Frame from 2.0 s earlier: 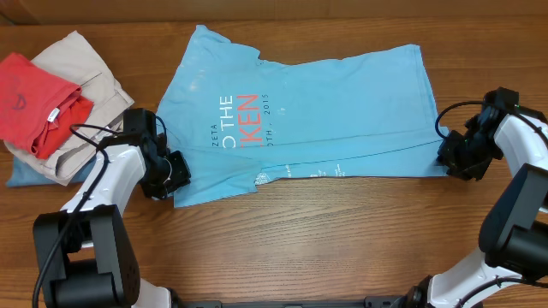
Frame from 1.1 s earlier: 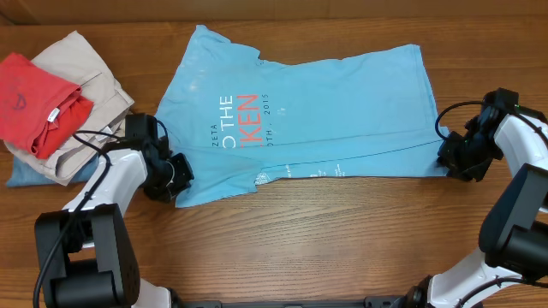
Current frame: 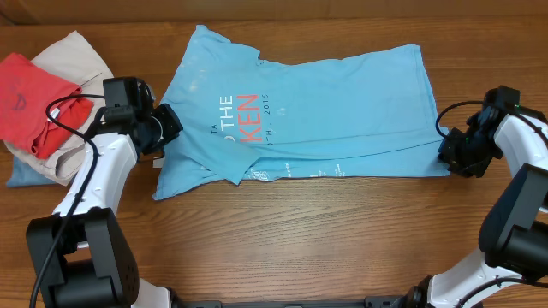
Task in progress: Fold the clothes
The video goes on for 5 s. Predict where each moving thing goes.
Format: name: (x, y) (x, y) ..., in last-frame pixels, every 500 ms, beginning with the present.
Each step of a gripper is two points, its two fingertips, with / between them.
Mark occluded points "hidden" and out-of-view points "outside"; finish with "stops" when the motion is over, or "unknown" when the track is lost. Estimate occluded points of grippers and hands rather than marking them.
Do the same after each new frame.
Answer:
light blue printed t-shirt: (288, 118) (288, 118) (288, 118) (288, 118) (290, 121) (303, 137) (312, 143) (312, 143) (312, 143) (311, 144) (308, 152)
robot's left gripper: (177, 126)/(177, 126) (166, 130)/(178, 119) (171, 157)/(188, 144) (172, 189)/(191, 177) (170, 199)/(191, 186) (168, 208)/(187, 197) (167, 222)/(182, 212) (169, 225)/(180, 218) (157, 215)/(182, 198) (176, 209)/(177, 208) (173, 242)/(178, 239)
robot's right gripper: (437, 161)/(448, 168) (438, 159)/(448, 166) (436, 158)/(450, 167) (437, 163)/(453, 173) (436, 173)/(438, 175) (457, 215)/(457, 215) (464, 220)/(464, 220) (468, 203)/(474, 210) (475, 187)/(486, 199) stops

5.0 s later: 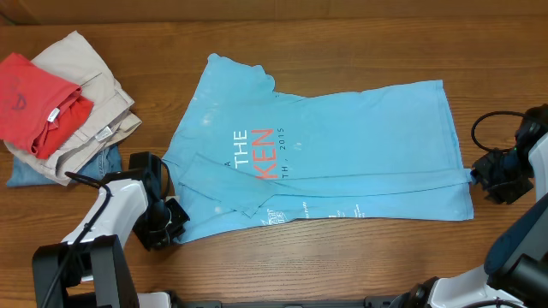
robot's left gripper: (173, 242)/(178, 239) (140, 197)/(174, 176) (147, 106)/(185, 97) (181, 102)/(213, 98) (199, 98)/(217, 97) (207, 108)/(207, 108) (204, 109)/(204, 109) (204, 111)/(204, 111) (203, 111)/(204, 111) (202, 109)/(203, 109) (193, 104)/(194, 104)
robot's right gripper: (475, 185)/(487, 197) (472, 179)/(483, 190) (467, 140)/(487, 159) (458, 137)/(481, 157) (458, 137)/(481, 156) (456, 122)/(477, 136) (433, 82)/(460, 90) (426, 80)/(451, 87) (431, 84)/(438, 87) (436, 88)/(436, 88) (452, 84)/(452, 85)

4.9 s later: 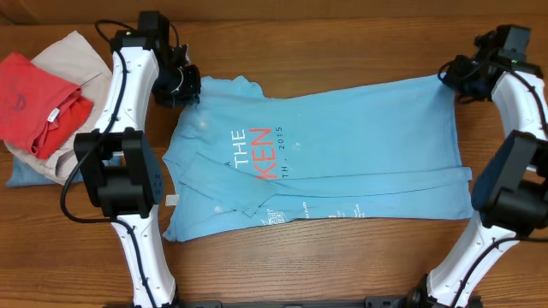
light blue printed t-shirt: (310, 153) (309, 167) (309, 177) (310, 181) (310, 184) stops
robot's left gripper: (196, 101)/(196, 101) (185, 121)/(185, 121) (187, 141)/(187, 141) (205, 148)/(206, 148) (193, 165)/(193, 165) (196, 197)/(196, 197) (192, 204)/(196, 203) (188, 196)/(194, 195) (191, 164)/(203, 161) (194, 173)/(206, 170) (195, 172)/(206, 170)
robot's right gripper: (449, 80)/(449, 80) (466, 123)/(466, 123) (476, 142)/(476, 142) (475, 152)/(476, 152) (475, 163)/(476, 163) (469, 170)/(470, 171) (462, 182)/(468, 185) (471, 181)/(481, 187) (462, 170)/(483, 190) (451, 172)/(474, 194) (450, 188)/(450, 189)

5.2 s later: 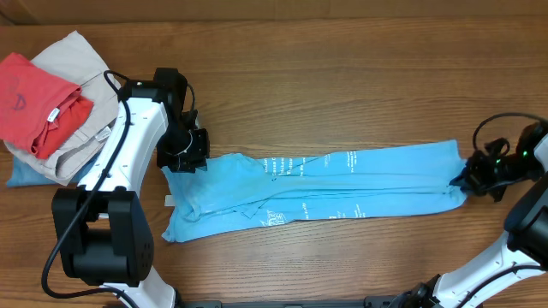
light blue printed t-shirt: (311, 187) (360, 178) (334, 182) (323, 184) (320, 185) (319, 186) (319, 186) (310, 183) (287, 176) (263, 169) (259, 168)
robot's left gripper: (195, 171)/(205, 168) (193, 157)/(204, 155) (194, 157)/(205, 155) (194, 157)/(205, 155) (194, 157)/(205, 155) (191, 164)/(209, 160) (213, 185)/(233, 179) (234, 206)/(253, 201) (244, 200)/(244, 200) (182, 150)/(182, 150) (205, 124)/(206, 124)
robot's right gripper: (454, 183)/(454, 183) (510, 149)/(510, 150) (427, 143)/(427, 144) (368, 158)/(369, 158) (344, 176)/(354, 173) (357, 166)/(369, 164) (385, 156)/(399, 156) (385, 156)/(399, 156) (386, 158)/(399, 158) stops

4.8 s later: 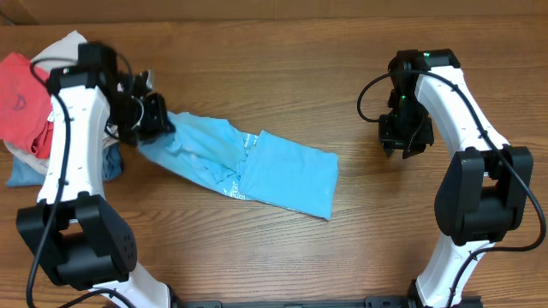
light blue printed t-shirt: (249, 164) (275, 173) (287, 174) (287, 172) (289, 173) (297, 178) (294, 178) (284, 175) (277, 174) (282, 174) (285, 174)
robot's left gripper: (174, 130)/(175, 129) (267, 145)/(269, 145) (304, 177)/(305, 177) (301, 154)/(301, 154) (311, 149)/(311, 149) (317, 194)/(317, 194) (299, 176)/(299, 176) (224, 131)/(225, 131) (262, 147)/(263, 147) (291, 169)/(291, 169) (306, 174)/(306, 174)

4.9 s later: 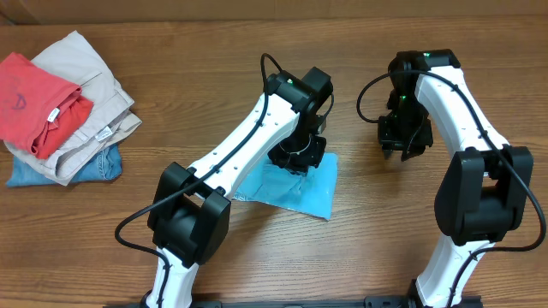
robot's left gripper: (304, 174)/(304, 174) (291, 157)/(292, 157) (298, 163)/(298, 163) (309, 185)/(316, 186) (283, 167)/(289, 167) (238, 157)/(247, 156) (235, 171)/(251, 170) (234, 183)/(246, 182) stops
robot's right gripper: (387, 159)/(401, 160) (387, 159)/(401, 160) (386, 159)/(401, 160) (386, 159)/(401, 160) (367, 158)/(385, 160) (319, 165)/(340, 163) (337, 169)/(337, 169) (348, 146)/(357, 145) (340, 150)/(355, 148) (297, 186)/(311, 178) (300, 197)/(314, 190)

